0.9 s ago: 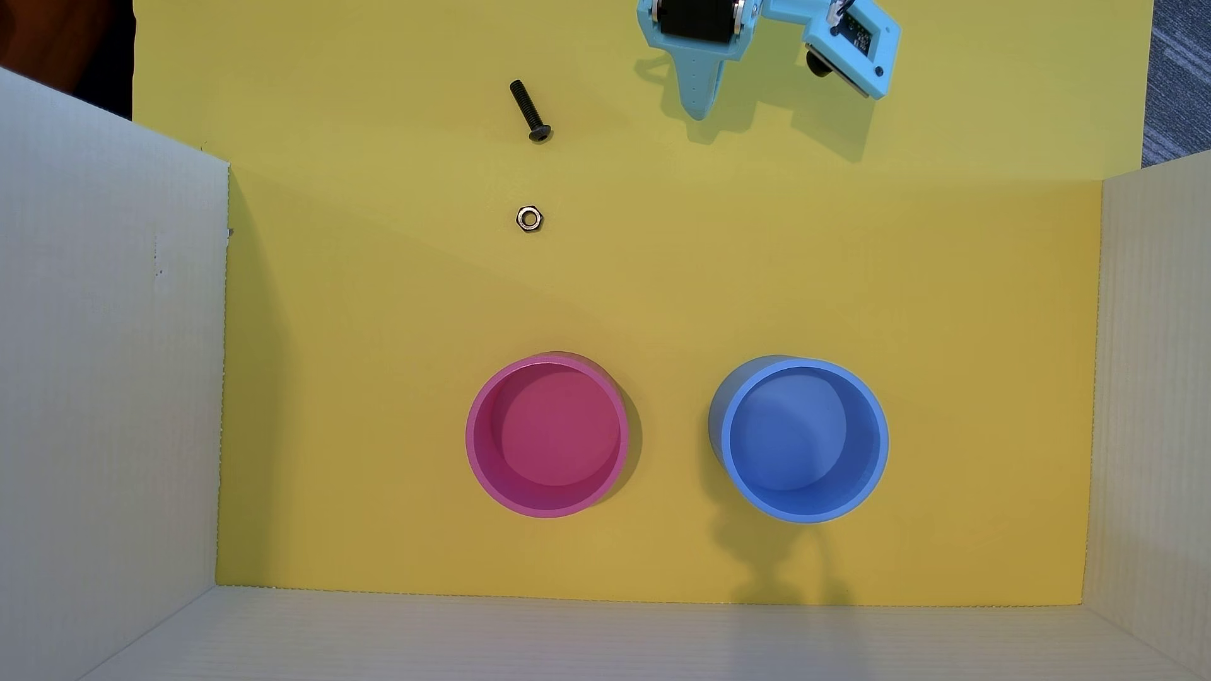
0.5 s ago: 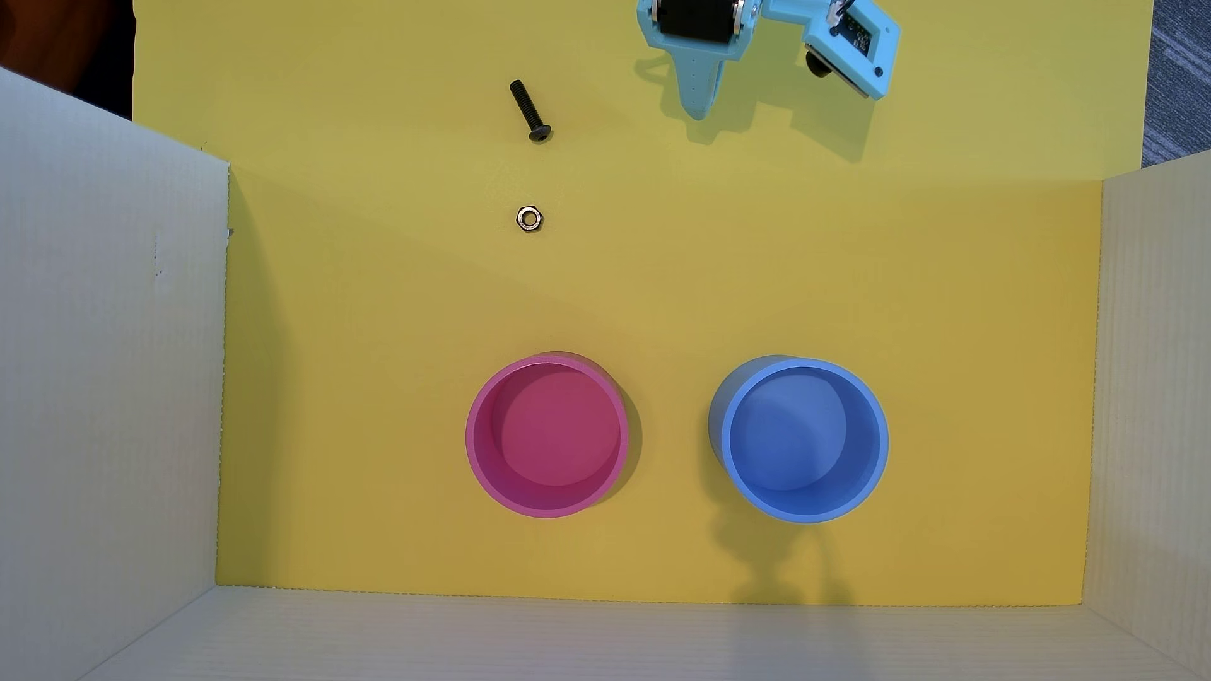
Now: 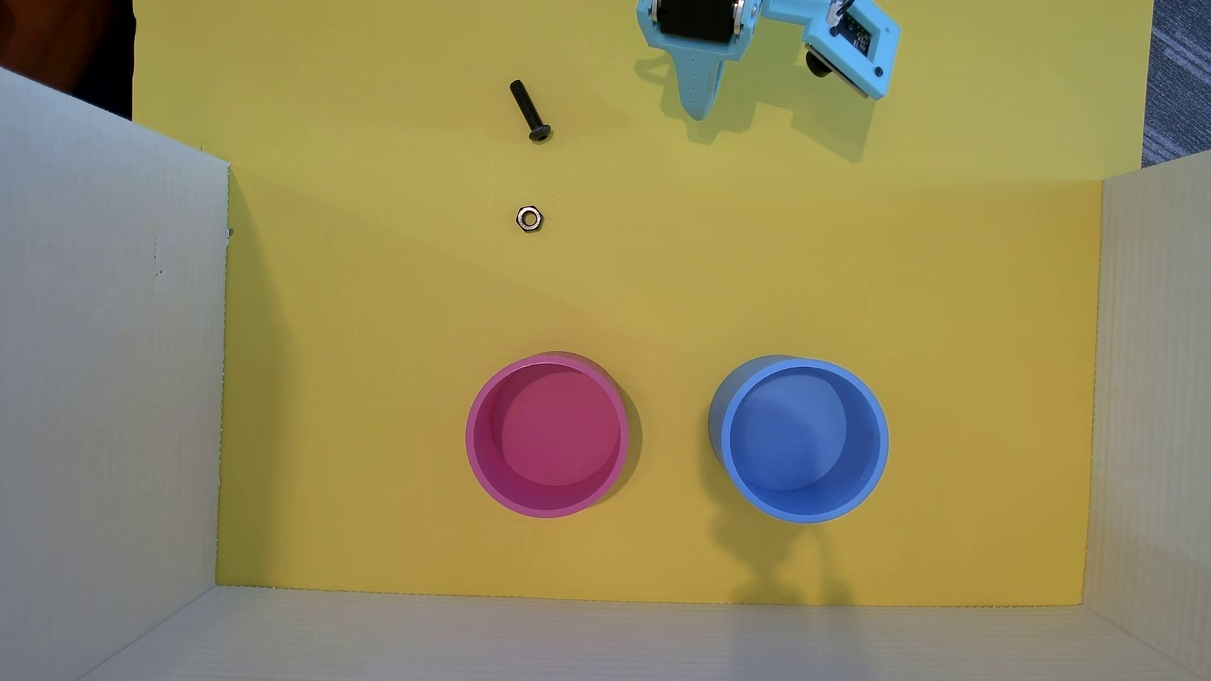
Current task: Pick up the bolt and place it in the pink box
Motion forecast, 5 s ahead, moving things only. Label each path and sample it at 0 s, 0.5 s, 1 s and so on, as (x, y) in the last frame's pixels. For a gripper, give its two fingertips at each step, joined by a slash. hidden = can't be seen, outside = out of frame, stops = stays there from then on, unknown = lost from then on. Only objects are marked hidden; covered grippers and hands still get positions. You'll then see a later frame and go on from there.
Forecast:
gripper: (691, 95)/(691, 96) (691, 95)/(691, 96) (691, 95)/(691, 96) (671, 99)/(671, 99) (540, 95)/(540, 95) (527, 39)/(526, 40) (512, 101)/(511, 104) (458, 62)/(456, 64) (489, 43)/(477, 59) (530, 79)/(520, 97) (535, 74)/(524, 92)

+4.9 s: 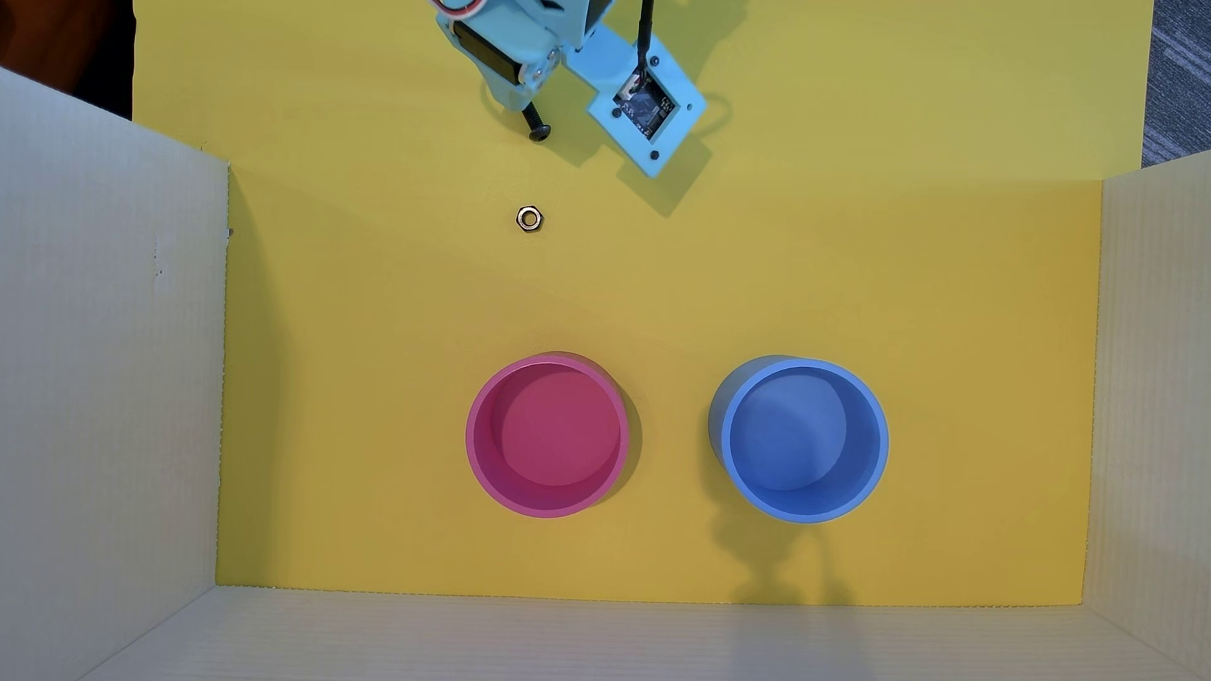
black bolt: (530, 112) (530, 112) (530, 112) (533, 106) (490, 121) (495, 219) (514, 336) hidden hidden hidden (528, 413)
gripper: (532, 75)/(522, 93) (533, 84)/(523, 101) (528, 92)/(518, 109) (531, 97)/(523, 110) (490, 125)/(487, 130) (539, 216)/(537, 221) (522, 350)/(520, 355) (544, 405)/(542, 411) (574, 425)/(569, 451) (595, 369)/(594, 372) (658, 213)/(658, 214)

